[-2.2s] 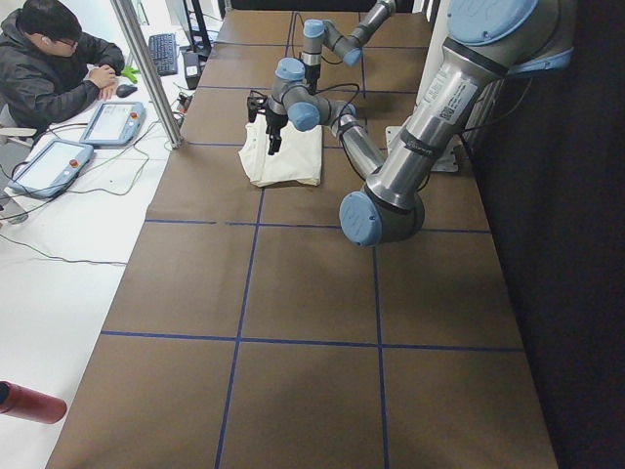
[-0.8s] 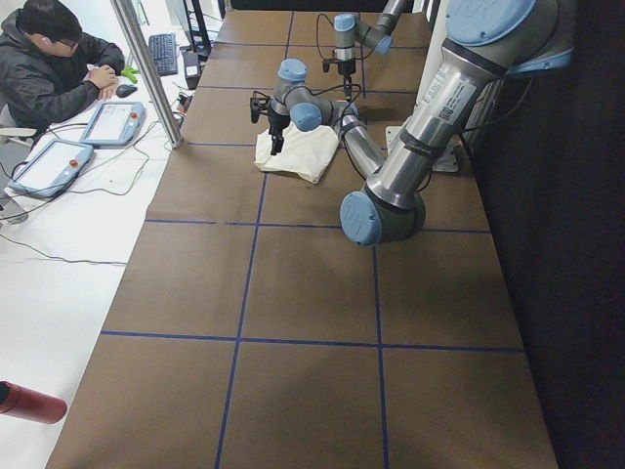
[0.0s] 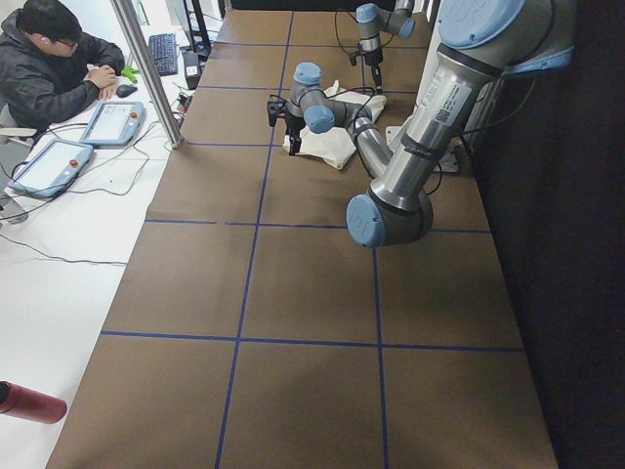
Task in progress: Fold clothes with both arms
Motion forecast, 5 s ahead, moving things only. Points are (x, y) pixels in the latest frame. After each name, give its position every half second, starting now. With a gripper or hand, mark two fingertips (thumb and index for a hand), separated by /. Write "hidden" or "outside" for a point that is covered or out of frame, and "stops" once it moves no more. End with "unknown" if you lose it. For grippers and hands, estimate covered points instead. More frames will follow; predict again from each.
cream shirt: (334, 127) (333, 127) (332, 127) (332, 127) (331, 127) (327, 129) (316, 137) (305, 142) (296, 144) (286, 147) (286, 147)
robot's left gripper: (292, 155)/(289, 136) (337, 159)/(329, 143) (347, 164)/(340, 150) (343, 167)/(336, 154) (339, 166)/(338, 162) (327, 162)/(327, 162) (278, 164)/(278, 164) (240, 156)/(240, 156) (230, 160)/(229, 158) (226, 171)/(225, 156) (246, 161)/(247, 143)
robot's right gripper: (380, 94)/(379, 91) (355, 82)/(355, 79) (347, 79)/(347, 76) (347, 80)/(347, 77) (346, 80)/(347, 77) (346, 80)/(346, 77) (343, 80)/(344, 76) (338, 79)/(339, 75) (334, 81)/(335, 77) (328, 89)/(330, 83) (328, 112)/(329, 100)

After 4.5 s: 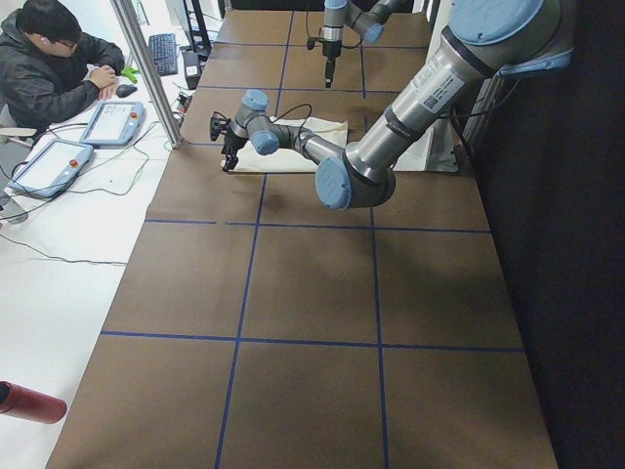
robot's left gripper: (225, 171)/(225, 156) (246, 161)/(247, 143) (262, 153)/(264, 134) (265, 153)/(266, 134) (266, 154)/(267, 135) (271, 156)/(273, 138) stops
robot's right gripper: (328, 89)/(330, 83) (328, 111)/(329, 100) (336, 128)/(334, 114) (338, 132)/(336, 117) (338, 133)/(336, 117) (336, 130)/(334, 114) (336, 129)/(334, 113) (335, 127)/(333, 112) (333, 126)/(332, 110) (331, 119)/(330, 103) (325, 112)/(323, 98)

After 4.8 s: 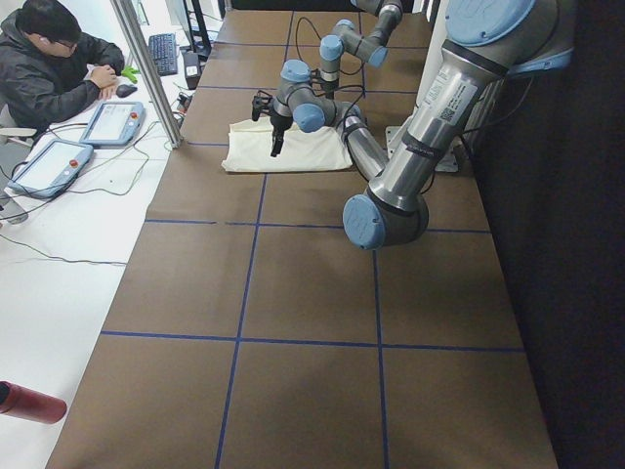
hand on the right: (103, 89)/(100, 98) (103, 89)/(100, 98) (103, 89)/(100, 98) (103, 89)/(100, 98) (103, 89)/(100, 98) (103, 89)/(100, 98) (103, 89)/(100, 98) (103, 89)/(100, 98) (103, 89)/(100, 98) (103, 89)/(100, 98) (85, 75)/(82, 80)
robot's left gripper: (273, 156)/(275, 138) (273, 156)/(275, 138) (274, 158)/(276, 139) (307, 162)/(299, 143) (345, 168)/(330, 154) (353, 169)/(339, 156) (357, 169)/(345, 158) (356, 168)/(344, 157) (353, 170)/(342, 160) (351, 168)/(343, 161) (348, 164)/(347, 164)
robot's right gripper: (330, 114)/(328, 99) (314, 116)/(313, 101) (298, 120)/(296, 104) (304, 112)/(302, 99) (306, 109)/(305, 96) stops

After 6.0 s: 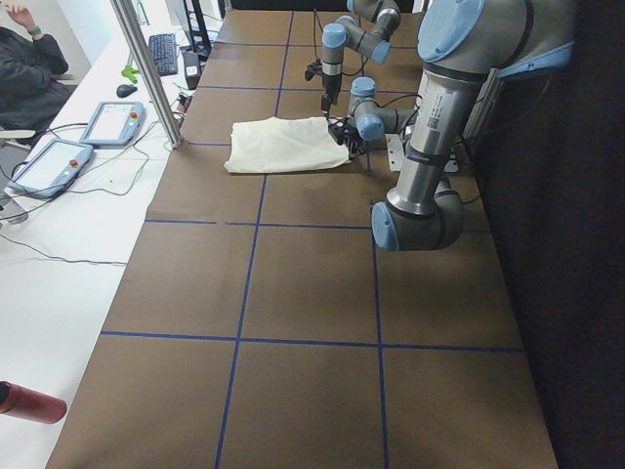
cream shirt: (287, 145) (287, 145) (287, 145) (287, 145) (287, 145) (287, 145) (288, 145) (289, 145) (293, 145) (302, 145) (307, 146)
hand on the right: (8, 14)/(5, 6) (11, 20)/(8, 11) (13, 25)/(10, 17) (13, 28)/(11, 18) stops
robot's left gripper: (351, 159)/(351, 159) (352, 158)/(351, 158) (352, 158)/(351, 157) (352, 157)/(351, 157) (352, 158)/(352, 157) (352, 158)/(352, 158) (352, 159)/(352, 158) (352, 159)/(352, 158) (352, 158)/(352, 158) (358, 148)/(357, 148) (383, 134)/(383, 134)
robot's right gripper: (327, 117)/(334, 106) (335, 127)/(346, 116) (337, 129)/(348, 117) (337, 129)/(348, 119) (339, 130)/(350, 119) (340, 131)/(350, 120) (341, 132)/(349, 123) (342, 130)/(347, 126) (342, 127)/(342, 126) (343, 120)/(343, 120) (362, 109)/(363, 109)

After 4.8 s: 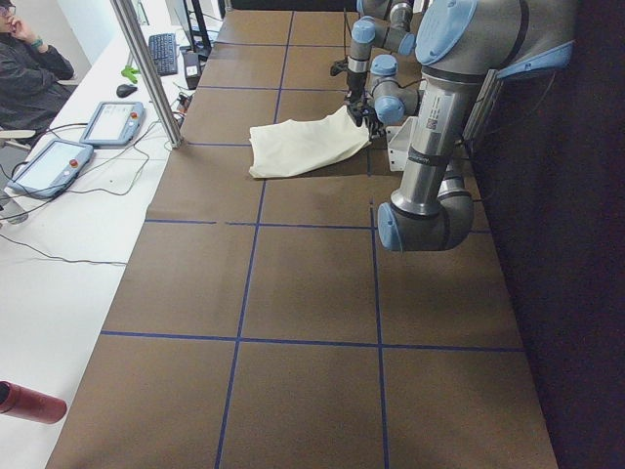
cream shirt: (307, 146) (308, 147) (309, 148) (304, 150) (297, 151) (293, 151) (292, 151) (292, 152) (294, 151) (297, 150) (300, 150)
robot's left gripper: (373, 139)/(372, 139) (383, 133)/(382, 133) (348, 134)/(347, 134) (300, 146)/(299, 146) (272, 163)/(270, 158) (272, 161)/(267, 142) (284, 162)/(280, 140) (297, 164)/(292, 142) (314, 162)/(311, 140) (331, 160)/(327, 139) (345, 158)/(342, 137)
robot's right gripper: (352, 114)/(353, 114) (364, 109)/(364, 109) (332, 106)/(332, 106) (288, 122)/(288, 122) (271, 126)/(275, 124) (258, 115)/(271, 108) (255, 95)/(267, 89) (255, 83)/(266, 77) stops

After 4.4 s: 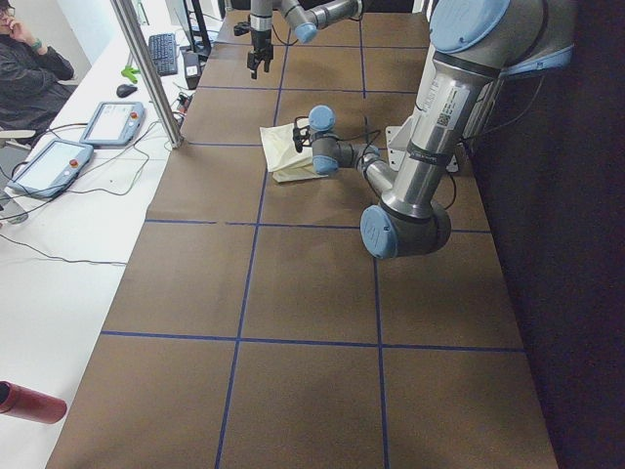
robot's left gripper: (325, 160)/(321, 139) (342, 159)/(339, 138) (349, 158)/(347, 137) (318, 175)/(320, 152) (249, 212)/(260, 190) (213, 292)/(234, 267) (223, 344)/(246, 314) (233, 357)/(251, 324) (256, 348)/(265, 313) (264, 340)/(273, 306) (265, 340)/(274, 306)
robot's right gripper: (255, 80)/(266, 74) (255, 79)/(266, 73) (256, 78)/(266, 71) (259, 63)/(265, 55) (267, 41)/(268, 31) (287, 19)/(286, 10) (298, 9)/(296, 2) (298, 7)/outside (300, 5)/outside (302, 5)/outside (309, 7)/(310, 0)

